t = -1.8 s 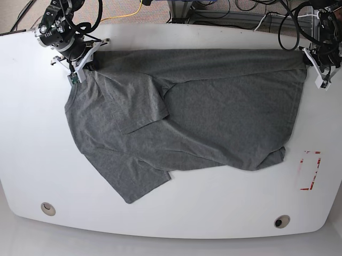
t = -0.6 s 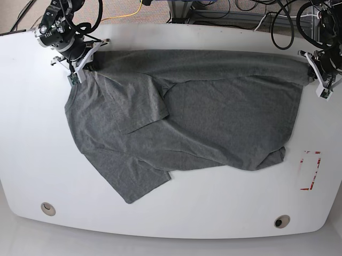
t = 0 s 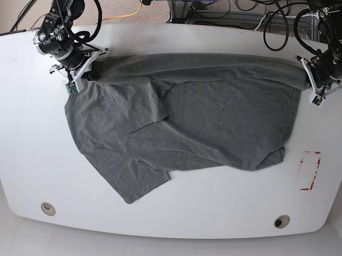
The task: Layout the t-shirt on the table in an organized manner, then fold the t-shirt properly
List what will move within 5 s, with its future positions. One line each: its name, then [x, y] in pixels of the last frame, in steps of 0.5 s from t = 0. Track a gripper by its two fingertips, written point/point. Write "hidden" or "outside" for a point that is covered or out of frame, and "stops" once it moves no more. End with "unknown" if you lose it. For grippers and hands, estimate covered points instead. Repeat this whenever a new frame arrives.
grey t-shirt: [178, 116] [176, 115] [173, 115] [172, 114] [172, 113] [171, 112] [172, 110] [173, 109] stops
robot's left gripper: [307, 85]/[306, 85] [309, 86]/[308, 85] [305, 102]/[303, 101] [300, 103]/[299, 102] [303, 96]/[302, 95] [302, 104]/[301, 103] [310, 95]/[309, 94] [309, 89]/[308, 88] [308, 81]/[307, 80] [307, 78]/[306, 77] [308, 81]/[307, 80]
robot's right gripper: [95, 80]/[94, 80] [88, 72]/[87, 72] [91, 61]/[90, 61] [92, 55]/[91, 55] [92, 54]/[91, 55] [88, 54]/[87, 54] [87, 53]/[86, 53] [95, 50]/[78, 55] [96, 68]/[76, 72] [103, 98]/[85, 100] [112, 97]/[96, 100]

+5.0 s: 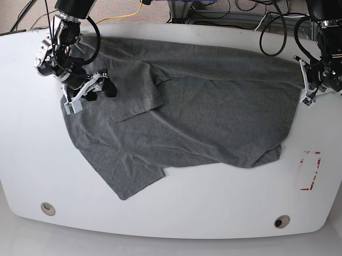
robot's left gripper: [308, 81]/[307, 80] [305, 80]/[304, 79] [305, 80]/[304, 80] [305, 80]/[304, 79] [303, 80]/[302, 79] [302, 80]/[301, 79] [302, 79]/[301, 79] [296, 90]/[295, 89] [291, 102]/[290, 101] [292, 98]/[290, 97] [312, 97]/[301, 92]
robot's right gripper: [112, 97]/[96, 100] [120, 94]/[104, 97] [128, 92]/[112, 95] [130, 91]/[115, 94] [122, 93]/[121, 93] [118, 93]/[117, 93] [117, 73]/[116, 73] [109, 73]/[109, 73] [104, 80]/[103, 80] [104, 80]/[103, 81] [107, 79]/[100, 82]

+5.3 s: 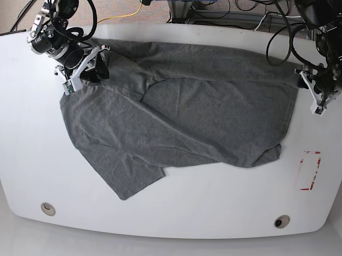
robot's left gripper: [312, 95]/[299, 90] [309, 84]/[297, 80] [305, 86]/[295, 82] [301, 82]/[298, 81] [307, 85]/[301, 83] [310, 83]/[298, 81] [306, 88]/[295, 86] [301, 86]/[299, 85] [308, 92]/[306, 91] [307, 97]/[304, 96] [314, 90]/[303, 89]

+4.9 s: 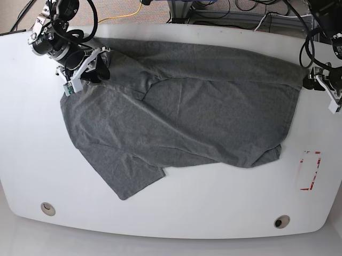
robot's left gripper: [316, 91]/[305, 89] [308, 90]/[297, 88] [304, 88]/[293, 86] [306, 86]/[295, 84] [301, 82]/[300, 82] [305, 87]/[303, 87] [306, 91]/[304, 90] [304, 92]/[302, 91] [302, 98]/[300, 97] [298, 107]/[295, 106] [298, 113]/[296, 112]

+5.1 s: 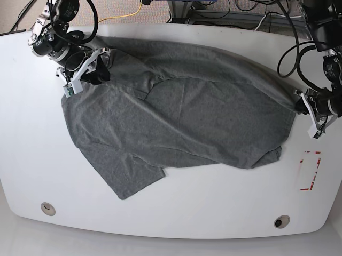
robot's left gripper: [298, 113]/[296, 112] [298, 115]/[296, 114] [299, 127]/[297, 126] [299, 130]/[297, 129] [299, 130]/[297, 129] [299, 130]/[297, 129] [299, 127]/[296, 126] [299, 127]/[296, 126] [298, 131]/[296, 130] [295, 127]/[293, 126] [289, 131]/[287, 130]
robot's right gripper: [107, 81]/[100, 84] [107, 81]/[100, 83] [107, 81]/[100, 83] [107, 81]/[100, 83] [101, 83]/[97, 84] [108, 79]/[88, 85] [115, 77]/[92, 82] [114, 76]/[104, 77] [104, 81]/[104, 81] [96, 86]/[96, 86] [92, 94]/[91, 94]

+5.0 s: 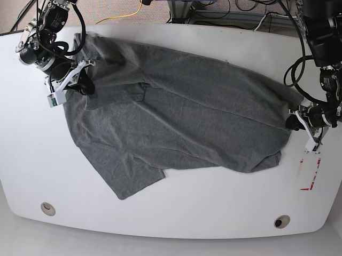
grey t-shirt: [171, 111] [171, 111] [171, 111] [171, 111] [171, 111] [171, 111] [172, 111] [172, 111] [172, 111] [175, 107] [178, 103]
robot's left gripper: [289, 131]/[287, 130] [293, 127]/[291, 126] [296, 128]/[288, 125] [300, 130]/[287, 126] [314, 143]/[301, 140] [318, 144]/[305, 141] [312, 124]/[300, 122] [299, 119]/[287, 116] [299, 115]/[287, 111] [295, 109]/[294, 108] [304, 82]/[303, 82]
robot's right gripper: [92, 94]/[91, 94] [92, 95]/[85, 97] [103, 82]/[78, 90] [84, 63]/[58, 65] [86, 54]/[62, 54] [90, 55]/[81, 55] [90, 55]/[87, 55] [91, 55]/[87, 55] [90, 55]/[86, 55] [87, 56]/[85, 56] [77, 53]/[75, 53]

